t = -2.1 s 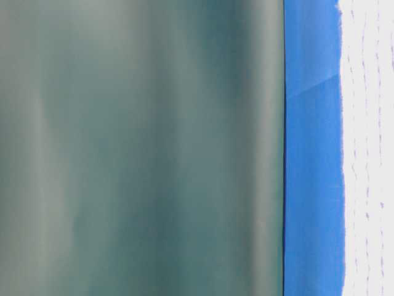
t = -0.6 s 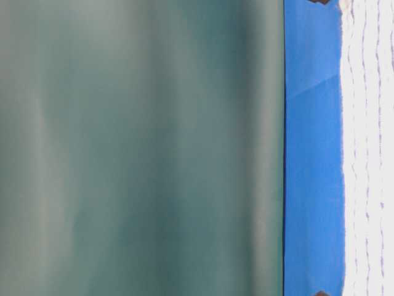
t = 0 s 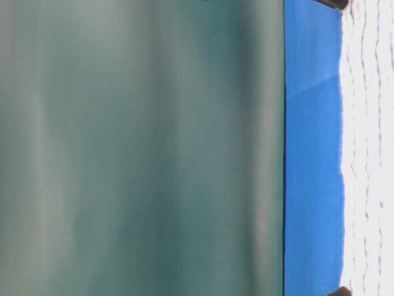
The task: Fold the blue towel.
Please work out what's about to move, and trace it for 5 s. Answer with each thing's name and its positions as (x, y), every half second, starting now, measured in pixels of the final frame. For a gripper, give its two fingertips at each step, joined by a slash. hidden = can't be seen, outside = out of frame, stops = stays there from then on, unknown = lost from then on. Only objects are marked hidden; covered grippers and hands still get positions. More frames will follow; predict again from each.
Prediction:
white towel with blue stripes: (372, 148) (371, 148) (356, 146) (345, 148) (361, 148) hidden hidden hidden hidden hidden hidden
left gripper: (348, 290)/(344, 289) (347, 292)/(344, 290) (309, 294)/(307, 293) outside outside outside outside outside outside outside outside
right gripper: (344, 7)/(335, 6) (340, 8)/(337, 10) (298, 8)/(294, 10) outside outside outside outside outside outside outside outside

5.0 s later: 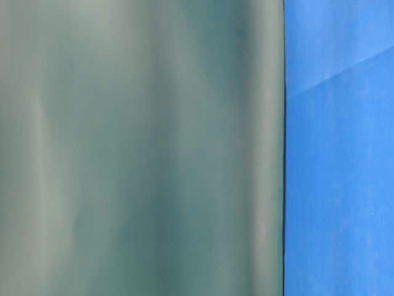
white towel with blue stripes: hidden (393, 291) (347, 151) (337, 148) (320, 141) (305, 62) (323, 69) (341, 76) (353, 112) (356, 134) (357, 139)
left gripper: outside outside outside outside (238, 210)/(231, 207) (231, 25)/(222, 24) (279, 36)/(269, 35) (326, 47)/(317, 46) (358, 120)/(348, 116) (361, 204)/(348, 195) (321, 211)/(309, 203)
right gripper: outside outside outside outside (222, 71)/(218, 74) (204, 94)/(201, 96) (233, 111)/(229, 113) (261, 128)/(257, 131) (274, 150)/(270, 153) (282, 165)/(276, 168) (268, 135)/(261, 139)

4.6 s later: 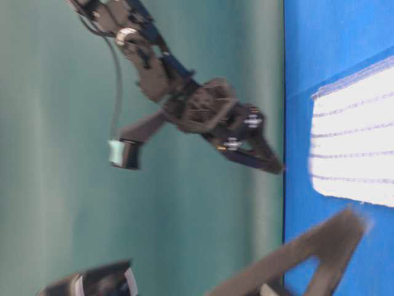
white towel with blue stripes: (357, 139) (357, 139) (357, 139) (357, 139) (357, 139) (357, 139) (356, 139) (345, 139) (344, 138) (360, 135) (376, 132)
left gripper: (362, 221)/(348, 211) (310, 208)/(299, 201) (258, 196)/(249, 190) (260, 185)/(253, 182) (305, 179)/(298, 176) (325, 176)/(320, 173) (324, 173)/(321, 170) (300, 178)/(295, 175) (299, 176)/(294, 173) (337, 193)/(333, 190) (377, 210)/(374, 207)
right gripper: (283, 168)/(277, 171) (264, 127)/(258, 131) (245, 86)/(238, 90) (271, 86)/(265, 90) (315, 98)/(310, 103) (329, 102)/(325, 107) (328, 106)/(324, 110) (299, 104)/(295, 107) (305, 96)/(301, 101) (340, 76)/(337, 80) (376, 56)/(373, 58)

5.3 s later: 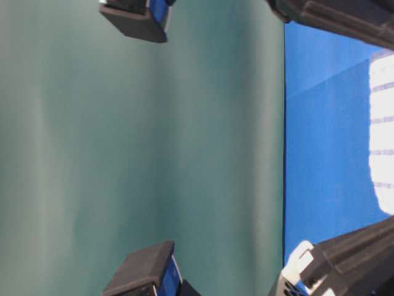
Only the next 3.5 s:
left gripper: (393, 221)/(393, 218) (393, 235)/(393, 229) (393, 242)/(393, 234) outside outside outside outside outside
right gripper: (393, 48)/(393, 51) (393, 39)/(393, 44) (393, 34)/(393, 40) outside outside outside outside outside

